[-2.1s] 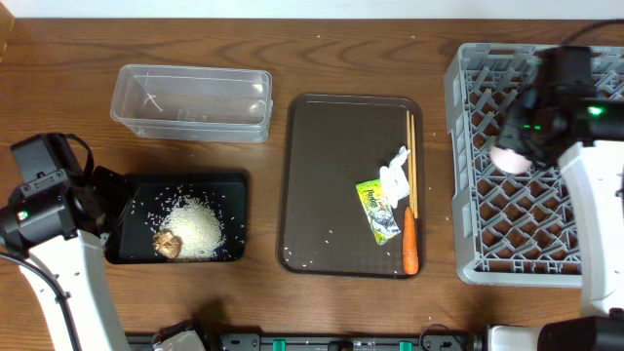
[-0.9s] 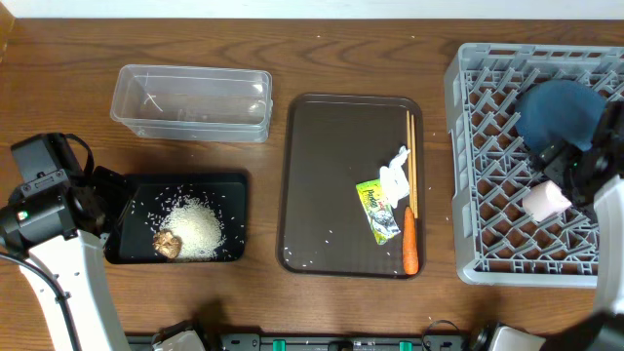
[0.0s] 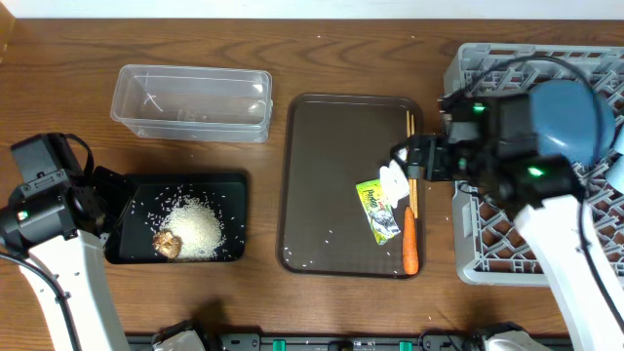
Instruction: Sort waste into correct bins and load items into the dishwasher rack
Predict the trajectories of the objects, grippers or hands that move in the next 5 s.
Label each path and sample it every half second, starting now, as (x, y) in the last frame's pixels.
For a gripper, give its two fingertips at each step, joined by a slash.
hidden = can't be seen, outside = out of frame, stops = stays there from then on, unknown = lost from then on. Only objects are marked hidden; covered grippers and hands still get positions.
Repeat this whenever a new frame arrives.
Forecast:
robot's left gripper: (93, 242)/(122, 192) (93, 241)/(122, 192) (93, 242)/(122, 192) (93, 242)/(122, 192) (93, 241)/(121, 191) (156, 224)/(179, 177) (273, 192)/(315, 176) (338, 218)/(383, 205) (358, 232)/(402, 220) (370, 234)/(405, 226) (374, 231)/(394, 226)
robot's right gripper: (393, 152)/(435, 153) (386, 124)/(431, 126) (428, 111)/(476, 120) (457, 112)/(510, 125) stops

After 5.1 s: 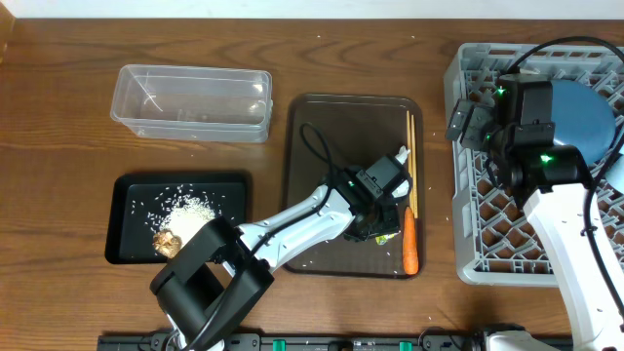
yellow-green snack wrapper: (377, 211) (373, 211) (331, 167) (262, 100) (182, 93) (190, 100) (220, 111) stops
crumpled white napkin: (395, 177) (393, 176) (387, 172) stops
robot's left gripper: (375, 230)/(393, 226) (376, 230)/(377, 230) (331, 195)/(332, 195) (258, 119)/(258, 118) (204, 93)/(204, 92) (207, 113)/(212, 78) (222, 84)/(246, 47) (336, 145)/(381, 137) (354, 177)/(395, 166) (355, 183)/(396, 169) (364, 192)/(404, 178)

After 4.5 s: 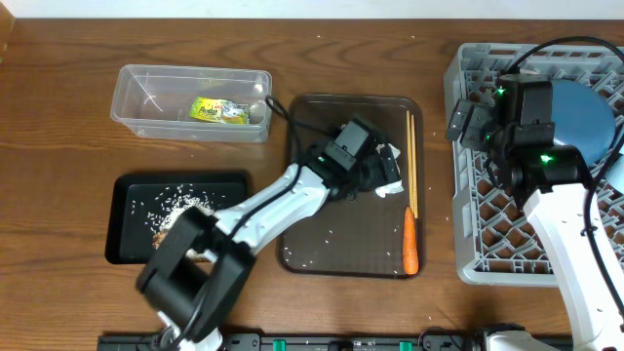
crumpled white napkin: (384, 170) (384, 170) (384, 170) (382, 169) (349, 129) (316, 76) hidden hidden hidden (182, 119) (182, 119)
robot's left gripper: (355, 183)/(396, 169) (364, 192)/(404, 178) (377, 187)/(401, 178) (373, 183)/(383, 179) (364, 150)/(365, 150) (256, 75)/(257, 75) (179, 81)/(180, 80) (174, 105)/(196, 68) (182, 109)/(210, 70) (236, 161)/(282, 143) (322, 198)/(369, 197)

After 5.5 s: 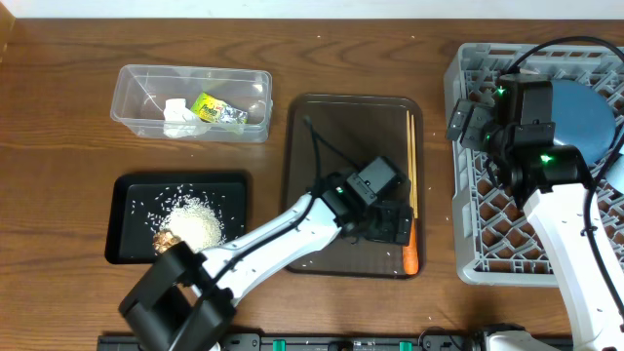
orange carrot: (409, 242) (409, 242) (409, 242) (409, 242) (405, 240) (396, 235) (391, 230) (389, 230) (381, 228) (363, 219) (286, 171)
robot's left gripper: (363, 226)/(409, 233) (381, 237)/(425, 242) (377, 238)/(420, 246) (379, 245)/(421, 256) (382, 243)/(423, 255) (360, 238)/(401, 248) (366, 220)/(401, 231) (369, 226)/(396, 233) (373, 226)/(385, 229) (367, 227)/(376, 229) (288, 168)/(297, 166)

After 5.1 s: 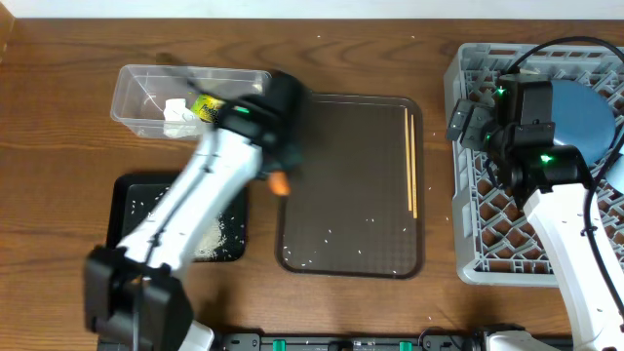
orange carrot: (270, 162) (178, 183) (167, 212) (176, 218) stops
robot's left gripper: (258, 163)/(267, 159) (166, 195)/(171, 187) (158, 217)/(168, 199) (158, 218)/(168, 198) (139, 213)/(155, 180) (84, 241)/(104, 185) stops
robot's right gripper: (458, 112)/(511, 125) (458, 112)/(511, 125) (458, 112)/(511, 125) (458, 112)/(511, 125) (458, 112)/(511, 125) (458, 112)/(511, 125) (409, 109)/(449, 122) (359, 146)/(398, 158) (385, 128)/(428, 139) (379, 142)/(420, 150) (367, 148)/(410, 153)

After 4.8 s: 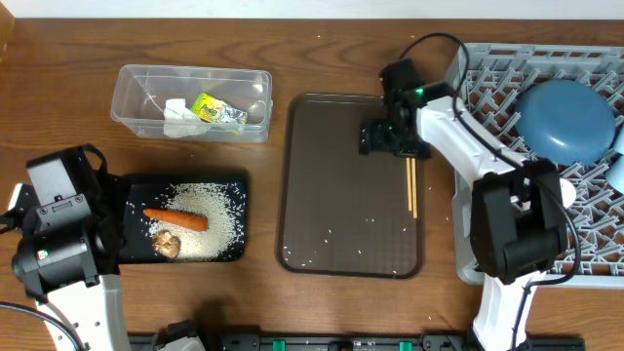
wooden chopstick: (408, 159) (408, 159) (409, 159) (404, 160) (391, 160) (387, 161) (420, 129) (446, 116) (469, 109) (487, 104) hidden
robot's right gripper: (365, 148)/(407, 152) (371, 150)/(414, 154) (371, 157)/(413, 160) (374, 157)/(409, 160) (390, 157)/(393, 157) (390, 157)/(390, 157) (415, 128)/(415, 128) (501, 103)/(501, 103) (490, 100)/(490, 100) (483, 103)/(495, 103) (466, 107)/(486, 108)

